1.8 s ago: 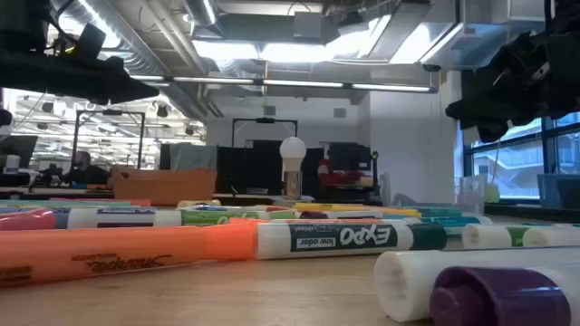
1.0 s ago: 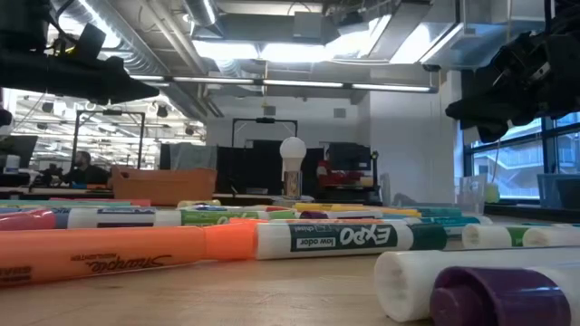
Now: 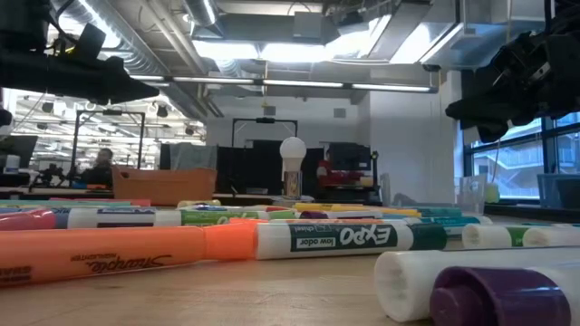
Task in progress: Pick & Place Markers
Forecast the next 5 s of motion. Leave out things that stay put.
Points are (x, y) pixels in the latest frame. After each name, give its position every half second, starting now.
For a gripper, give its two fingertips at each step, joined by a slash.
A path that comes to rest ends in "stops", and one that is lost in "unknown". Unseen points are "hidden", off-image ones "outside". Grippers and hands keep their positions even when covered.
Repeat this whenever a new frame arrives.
teal highlighter: (426, 212) (426, 212) (426, 212) (426, 212) (426, 212) (426, 212) (426, 212) (426, 212) (426, 212) (426, 212) (406, 192)
robot's left gripper: (159, 93)/(159, 93) (159, 93)/(159, 93) (159, 93)/(159, 93) (158, 93)/(159, 93) (161, 90)/(161, 90) (166, 90)/(166, 90) (166, 98)/(166, 98) (169, 101)/(169, 101) (160, 107)/(162, 107) (161, 110)/(162, 110) (161, 116)/(161, 116)
robot's right gripper: (449, 115)/(447, 118) (449, 115)/(447, 118) (444, 104)/(442, 108) (441, 92)/(440, 96) (434, 96)/(433, 100) (424, 73)/(424, 75) (398, 82)/(400, 86) (386, 146)/(383, 144) (397, 200)/(396, 193) (408, 220)/(406, 216) (393, 208)/(391, 207)

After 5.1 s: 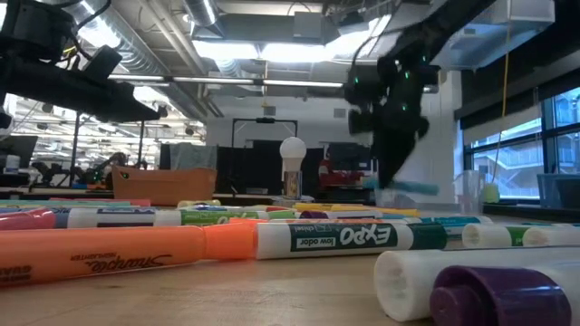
teal highlighter: (400, 186) (405, 166) (432, 206) (448, 206) stops
yellow highlighter: (329, 207) (329, 207) (329, 207) (329, 207) (329, 207) (328, 207) (327, 207) (332, 185) (377, 159) (417, 161) (436, 181)
clear plastic bin: (429, 194) (429, 194) (435, 194) (450, 196) stops
robot's left gripper: (160, 119)/(160, 119) (159, 122)/(159, 122) (157, 122)/(157, 122) (159, 108)/(159, 108) (167, 118)/(167, 118) (165, 130)/(168, 130) (159, 137)/(164, 137) (143, 134)/(150, 135) (128, 141)/(135, 145) (129, 145)/(136, 149) (140, 146)/(145, 149)
robot's right gripper: (383, 186)/(382, 187) (391, 160)/(392, 160) (428, 190)/(432, 183) (447, 180)/(453, 171) (367, 152)/(372, 153) (328, 189)/(329, 190) (325, 216)/(326, 214) (348, 205)/(348, 204) (355, 132)/(357, 132) (441, 175)/(446, 172) (407, 164)/(417, 160)

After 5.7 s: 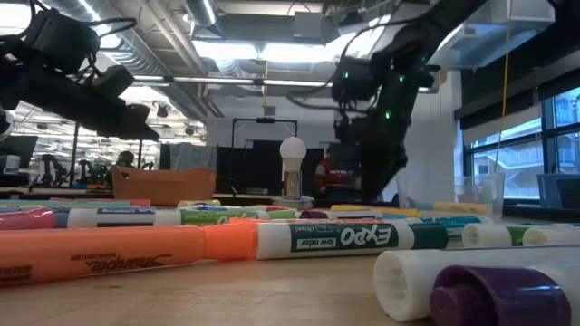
purple highlighter: hidden hidden hidden (451, 170) (453, 207) stops
yellow-orange highlighter: (375, 211) (375, 211) (375, 211) (375, 211) (375, 211) (375, 211) (380, 211) (390, 210) (409, 196) (433, 161) (456, 200)
robot's left gripper: (156, 138)/(160, 139) (159, 134)/(163, 134) (165, 134)/(168, 134) (171, 133)/(173, 133) (173, 131)/(175, 130) (174, 126)/(176, 125) (175, 125)/(177, 125) (175, 125)/(176, 125) (172, 127)/(174, 126) (167, 129)/(170, 129) (170, 139)/(173, 138)
robot's right gripper: (365, 199)/(371, 199) (384, 221)/(386, 220) (408, 164)/(409, 162) (435, 173)/(443, 170) (353, 140)/(369, 153) (319, 161)/(326, 171) (363, 208)/(365, 209) (376, 222)/(377, 221) (393, 192)/(393, 191) (423, 154)/(425, 152) (424, 176)/(433, 166)

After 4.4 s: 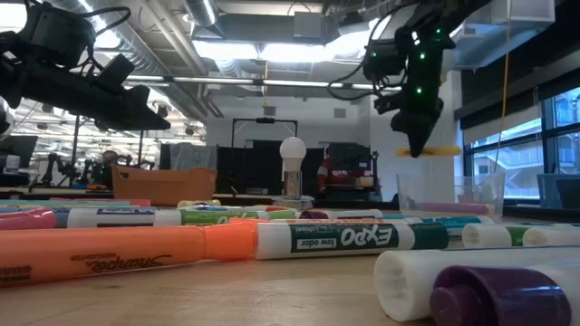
yellow-orange highlighter: (428, 151) (455, 198) (460, 207) stops
pink highlighter: (101, 203) (101, 203) (101, 203) (101, 203) (108, 199) (116, 196) (184, 133) (226, 111) (252, 117) (310, 126) (367, 135)
robot's left gripper: (168, 128)/(170, 127) (171, 134)/(173, 133) (176, 157)/(180, 156) (153, 178)/(157, 175) (117, 212)/(118, 214) (143, 196)/(145, 197) (206, 117)/(210, 116) (235, 108)/(239, 105) (250, 116)/(253, 111) (253, 125)/(257, 119) (251, 129)/(255, 124)
robot's right gripper: (416, 154)/(418, 152) (436, 176)/(443, 166) (318, 125)/(326, 129) (318, 137)/(326, 139) (318, 154)/(327, 154) (303, 144)/(313, 149) (237, 122)/(243, 142) (228, 110)/(233, 132) (229, 115)/(234, 130) (237, 137)/(238, 141) (356, 153)/(357, 153)

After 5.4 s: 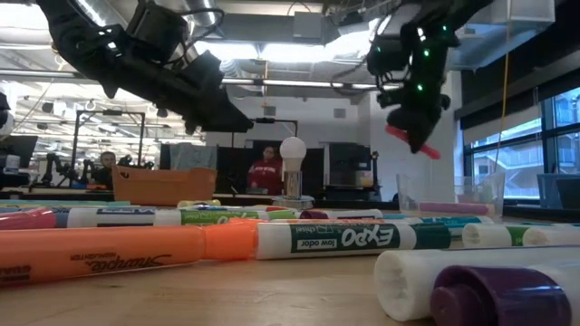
pink highlighter: (412, 142) (424, 171) (436, 201) (439, 206) stops
mint green highlighter: (65, 205) (65, 205) (65, 205) (65, 205) (68, 205) (102, 200) (189, 123) (234, 71) (248, 53) (259, 59) (289, 101)
robot's left gripper: (248, 132)/(253, 129) (241, 140)/(245, 139) (162, 162)/(162, 157) (95, 209)/(94, 210) (108, 215)/(109, 216) (135, 203)/(139, 204) (216, 129)/(220, 127) (254, 38)/(258, 33) (264, 30)/(268, 24) (266, 37)/(271, 30) (264, 61)/(272, 49)
robot's right gripper: (416, 151)/(418, 149) (445, 168)/(450, 160) (398, 160)/(406, 153) (351, 136)/(358, 137) (345, 122)/(355, 125) (347, 118)/(354, 120) (329, 77)/(338, 89) (256, 45)/(263, 67) (237, 59)/(250, 84) (245, 79)/(248, 84) (289, 149)/(291, 148)

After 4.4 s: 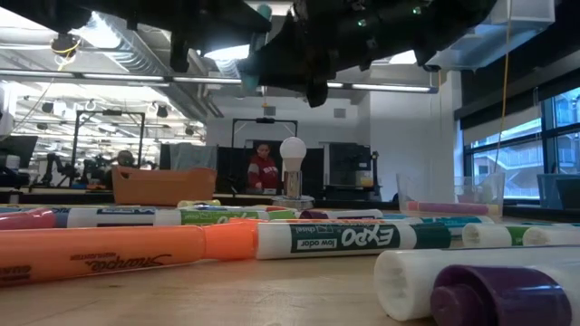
mint green highlighter: (256, 50) (275, 94) (345, 129) (393, 156) (440, 184) (458, 201) hidden hidden hidden hidden hidden
robot's left gripper: (266, 35)/(270, 28) (264, 60)/(272, 49) (257, 76)/(266, 68) (248, 97)/(257, 91) (233, 128)/(241, 126) (232, 123)/(240, 119) (238, 138)/(245, 136) (224, 160)/(233, 160) (217, 118)/(218, 117) (203, 138)/(203, 138) (195, 139)/(196, 139)
robot's right gripper: (242, 71)/(245, 78) (270, 126)/(272, 127) (351, 152)/(353, 149) (438, 138)/(440, 134) (458, 154)/(461, 150) (470, 178)/(474, 170) (442, 163)/(448, 157) (366, 110)/(372, 113) (320, 88)/(324, 94) (297, 19)/(297, 19) (283, 47)/(284, 48)

